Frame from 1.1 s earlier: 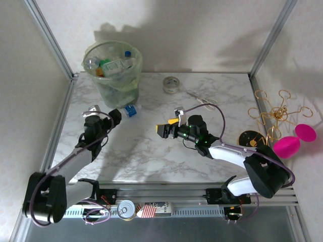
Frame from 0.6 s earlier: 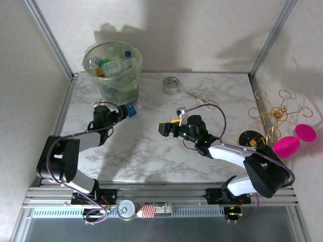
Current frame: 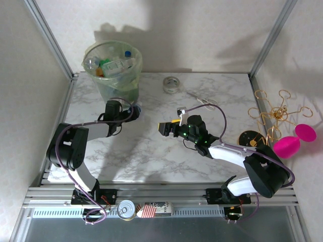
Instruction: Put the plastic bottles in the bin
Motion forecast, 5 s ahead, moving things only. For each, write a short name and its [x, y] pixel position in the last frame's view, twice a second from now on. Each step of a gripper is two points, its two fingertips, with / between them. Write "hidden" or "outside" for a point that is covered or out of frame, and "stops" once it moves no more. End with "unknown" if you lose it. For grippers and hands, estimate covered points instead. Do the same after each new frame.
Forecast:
clear plastic bottle with blue label: [128, 111] [132, 110] [137, 109] [140, 89] [134, 55] [120, 35] [108, 43] hidden hidden hidden hidden
robot's left gripper: [122, 114]/[136, 111] [128, 115]/[141, 112] [132, 117]/[141, 116] [135, 104]/[145, 103] [134, 62]/[145, 62] [110, 40]/[122, 40] [97, 48]/[109, 48] [96, 51]/[109, 52] [94, 50]/[112, 52] [97, 49]/[115, 50] [105, 45]/[122, 44]
robot's right gripper: [159, 124]/[172, 122] [159, 124]/[172, 122] [160, 123]/[172, 121] [168, 117]/[182, 115] [174, 111]/[188, 110] [174, 112]/[188, 111] [175, 113]/[189, 112] stops

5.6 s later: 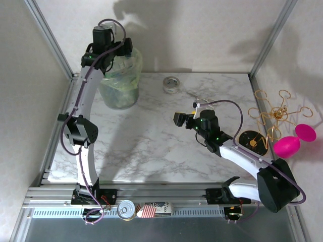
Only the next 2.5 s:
robot's left gripper: [110, 44]/[128, 42] [102, 47]/[123, 45] [107, 104]/[125, 100] [98, 113]/[116, 110] [92, 118]/[110, 113] [91, 118]/[108, 114]
robot's right gripper: [176, 113]/[191, 113] [191, 106]/[208, 106] [212, 106]/[229, 109] [220, 112]/[237, 117] [221, 116]/[239, 120] [221, 114]/[239, 119]

